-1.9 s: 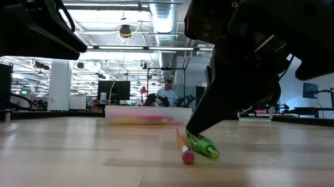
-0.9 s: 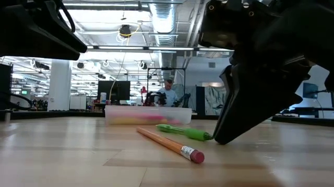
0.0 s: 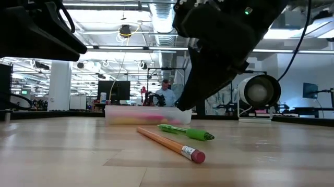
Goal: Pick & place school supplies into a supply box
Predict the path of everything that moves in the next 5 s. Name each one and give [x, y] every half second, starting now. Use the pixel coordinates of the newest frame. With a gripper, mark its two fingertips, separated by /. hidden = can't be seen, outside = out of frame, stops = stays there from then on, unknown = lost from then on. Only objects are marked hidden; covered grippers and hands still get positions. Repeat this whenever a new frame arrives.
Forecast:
green pen: [186, 132] [187, 132] [188, 132] [208, 132] [211, 131] [211, 131] [212, 131] [213, 131] [217, 130] [213, 115] [200, 99]
robot's right gripper: [182, 107]/[186, 107] [169, 118]/[181, 116] [173, 135]/[183, 131] [208, 150]/[211, 143] [214, 148]/[214, 145] [212, 145]/[212, 145] [222, 148]/[222, 147] [221, 147]/[221, 147] [215, 134]/[215, 134] [211, 118]/[211, 118] [198, 98]/[198, 97]

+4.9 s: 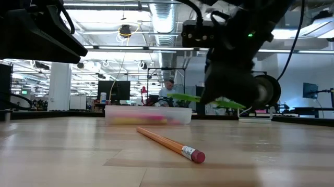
green pen: [206, 101] [174, 92] [158, 96] hidden hidden hidden hidden hidden hidden hidden hidden
orange pencil: [171, 145] [171, 145] [171, 145] [171, 145] [171, 145] [171, 145] [171, 145] [171, 145] [175, 144] [179, 143] [183, 142]
robot's left gripper: [87, 53]/[80, 60] [87, 53]/[80, 60] [84, 58]/[78, 65] [84, 58]/[78, 65] [87, 67]/[79, 75] [132, 81]/[113, 91] [155, 91]/[141, 97] [159, 83]/[146, 87] [173, 116]/[157, 125] [163, 155]/[148, 163] [152, 162]/[142, 167]
robot's right gripper: [203, 103]/[203, 102] [177, 93]/[177, 92] [160, 96]/[161, 94] [157, 95]/[158, 91] [163, 74]/[165, 68] [215, 45]/[214, 41] outside outside outside outside outside

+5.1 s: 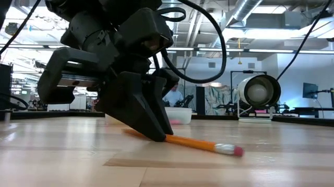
orange pencil: [184, 141] [178, 141] [173, 140] [170, 140] [171, 139] [174, 139] [172, 137] [167, 134] [160, 132] [161, 132] [163, 132]
robot's left gripper: [149, 163]/[142, 167] [140, 167]/[138, 169] [113, 153]/[105, 157] [127, 142]/[118, 145] [142, 138]/[134, 140] [157, 152]/[149, 155] [149, 148]/[145, 149] [147, 144]/[146, 144] [143, 144]/[137, 148] [142, 146]/[137, 148] [142, 145]/[142, 145]
robot's right gripper: outside outside outside outside/[326, 2] outside/[326, 3] outside/[326, 2] outside/[321, 5] stops

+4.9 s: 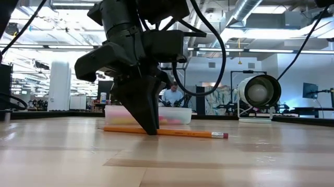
orange pencil: [163, 132] [163, 128] [161, 112] [160, 100] [154, 93] [146, 98] [142, 106] [142, 111] stops
robot's left gripper: [141, 146]/[140, 146] [147, 139]/[147, 139] [156, 112]/[156, 112] [158, 99]/[158, 99] [149, 91]/[149, 91] [144, 99]/[144, 99] [143, 94]/[143, 99] [126, 52]/[126, 58] [104, 55]/[105, 59] [88, 72]/[89, 75] [92, 69]/[94, 71]
robot's right gripper: outside/[322, 5] outside/[322, 5] outside/[322, 5] outside/[322, 5] outside/[322, 5] outside/[325, 6] outside/[326, 7] [245, 37]/[246, 36] [164, 62]/[168, 58] [134, 70]/[139, 70] [138, 87]/[143, 88]

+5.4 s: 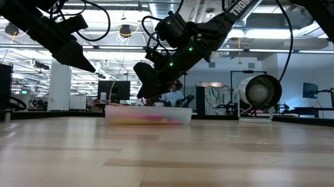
translucent supply box with orange lid: [148, 115] [148, 115] [151, 115] [153, 117] [155, 118] [155, 120] [153, 121] [151, 121] stops
robot's left gripper: [93, 68]/[94, 70] [93, 68]/[94, 70] [93, 69]/[94, 71] [93, 69]/[94, 71] [93, 69]/[94, 71] [93, 69]/[94, 71] [93, 69]/[94, 71] [93, 70]/[94, 71] [91, 74]/[92, 76] [91, 76]/[90, 78] [90, 77]/[90, 78]
robot's right gripper: [138, 95]/[143, 96] [143, 108]/[148, 108] [145, 113]/[150, 112] [152, 122]/[155, 120] [167, 126]/[167, 123] [200, 129]/[193, 124] [188, 119]/[184, 115] [185, 90]/[183, 88] [233, 78]/[230, 77] [262, 108]/[261, 105] [247, 128]/[248, 124]

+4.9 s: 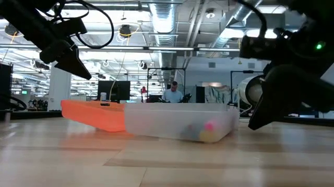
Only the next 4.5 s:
translucent supply box with orange lid: [151, 121] [143, 120] [135, 119] [127, 118] [122, 118] stops
robot's left gripper: [90, 76]/[90, 78] [90, 77]/[90, 78] [89, 79]/[89, 80] [87, 80]/[86, 81] [85, 81]/[84, 81] [65, 110]/[60, 113] [71, 121]/[65, 124] [72, 122]/[66, 124] [72, 122]/[66, 124] [74, 119]/[68, 121]
robot's right gripper: [249, 126]/[250, 123] [233, 130]/[234, 126] [220, 127]/[222, 123] [206, 125]/[207, 121] [197, 123]/[198, 120] [199, 127]/[200, 123] [206, 133]/[205, 130] [209, 138]/[208, 136] [210, 140]/[209, 139] [210, 140]/[209, 139]

